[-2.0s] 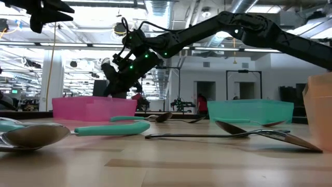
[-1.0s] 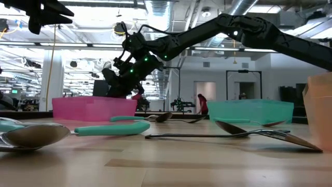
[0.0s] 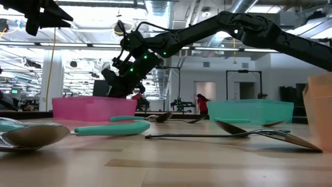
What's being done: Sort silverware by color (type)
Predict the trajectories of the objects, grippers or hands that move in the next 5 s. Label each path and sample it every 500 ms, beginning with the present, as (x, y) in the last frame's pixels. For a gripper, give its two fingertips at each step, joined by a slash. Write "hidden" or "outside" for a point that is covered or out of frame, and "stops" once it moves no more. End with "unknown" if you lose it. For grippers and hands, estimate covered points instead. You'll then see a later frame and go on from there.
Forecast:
robot's left gripper: (71, 26)/(74, 22) (71, 27)/(74, 22) (71, 27)/(74, 22) (71, 27)/(73, 22) (71, 28)/(73, 24) (71, 28)/(73, 24) (71, 28)/(73, 23) (87, 41)/(87, 34) (72, 27)/(67, 16) (82, 40)/(82, 31) (85, 50)/(88, 42)
robot's right gripper: (110, 98)/(112, 98) (110, 109)/(112, 109) (112, 109)/(114, 110) (110, 108)/(113, 108) (106, 106)/(110, 107) (102, 92)/(109, 95) (131, 26)/(135, 29) (189, 6)/(191, 10) (217, 6)/(216, 13) outside outside

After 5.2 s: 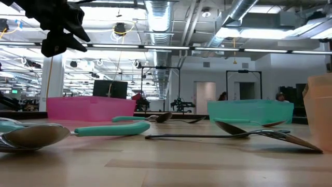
teal-handled spoon: (25, 133) (25, 133) (25, 133) (25, 133) (25, 133) (25, 133) (25, 133) (25, 133) (25, 133) (30, 133) (41, 132)
robot's left gripper: (87, 50)/(89, 42) (91, 45)/(90, 38) (79, 46)/(72, 38) (92, 32)/(86, 20) (35, 65)/(18, 52) (20, 84)/outside (48, 76)/(25, 73) (43, 86)/(8, 81) (46, 98)/outside (32, 131)/outside (24, 155)/outside
robot's right gripper: outside outside (275, 1)/(267, 12) (256, 46)/(249, 51) (246, 51)/(241, 57) (240, 51)/(236, 57) (239, 50)/(235, 57) (236, 48)/(233, 55) stops

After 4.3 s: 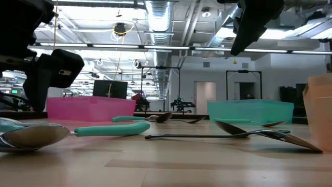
teal-handled spoon: (25, 133) (36, 132) (48, 131) (55, 130) (67, 101) (90, 39) (103, 3) (129, 8) (149, 14) (154, 14) (156, 14)
robot's left gripper: (37, 114)/outside (31, 153)/outside (17, 158)/(8, 159) (25, 148)/(17, 149) (43, 111)/(37, 110) (115, 24)/(115, 21) outside (142, 7)/(143, 7) (155, 13)/(157, 13) (157, 15)/(158, 15) (159, 15)/(161, 15)
robot's right gripper: (235, 48)/(233, 55) (234, 47)/(232, 55) (234, 47)/(233, 55) (233, 46)/(231, 54) (225, 43)/(225, 51) (188, 21)/(192, 29) outside outside/(165, 1) outside/(170, 3) outside/(169, 7) outside/(165, 1)

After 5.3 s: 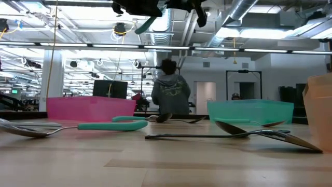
teal-handled spoon: (157, 15) (174, 10) (218, 14) (237, 50) (244, 74) (249, 87) (253, 101) hidden hidden hidden hidden
robot's left gripper: (159, 16)/(160, 16) (158, 13)/(163, 13) outside outside outside outside outside outside outside outside outside
robot's right gripper: (164, 4)/(165, 5) (180, 3)/(181, 4) (222, 9)/(223, 10) (242, 45)/(243, 46) (244, 76)/(245, 77) (250, 85)/(251, 85) (252, 98)/(254, 99) (259, 105)/(260, 106) (267, 109)/(269, 110) (270, 113)/(272, 113) (265, 114)/(267, 115)

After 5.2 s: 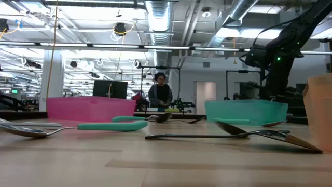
teal plastic bin: (246, 112) (251, 101) (248, 107) (250, 108) (252, 108) (252, 108) (252, 108) (252, 108) (252, 110) stops
robot's left gripper: outside outside outside outside outside outside outside outside outside outside (112, 6)/(114, 2)
robot's right gripper: (269, 116)/(272, 117) (269, 117)/(275, 118) (255, 110)/(264, 113) (235, 81)/(243, 85) (220, 68)/(223, 69) (232, 88)/(233, 88) (222, 71)/(222, 71) (226, 95)/(226, 95) (226, 101)/(226, 101) (219, 83)/(219, 84) (193, 66)/(195, 68)

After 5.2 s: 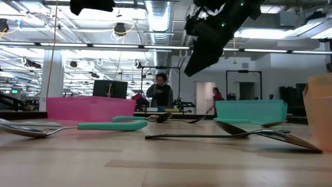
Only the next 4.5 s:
teal-handled utensil: (138, 118) (138, 118) (138, 118) (138, 118) (138, 118) (140, 117) (129, 117) (123, 117) stops
all-metal spoon: (160, 118) (160, 118) (160, 118) (160, 118) (159, 118) (159, 115) (155, 111) (164, 110) (188, 119) (203, 121)
robot's right gripper: (185, 74)/(188, 76) (170, 95)/(169, 88) (172, 117)/(167, 107) (170, 122)/(166, 112) (169, 120)/(167, 115) (171, 118)/(170, 118) (176, 120)/(176, 120) (178, 85)/(178, 85) (183, 65)/(183, 65) (197, 103)/(199, 104)

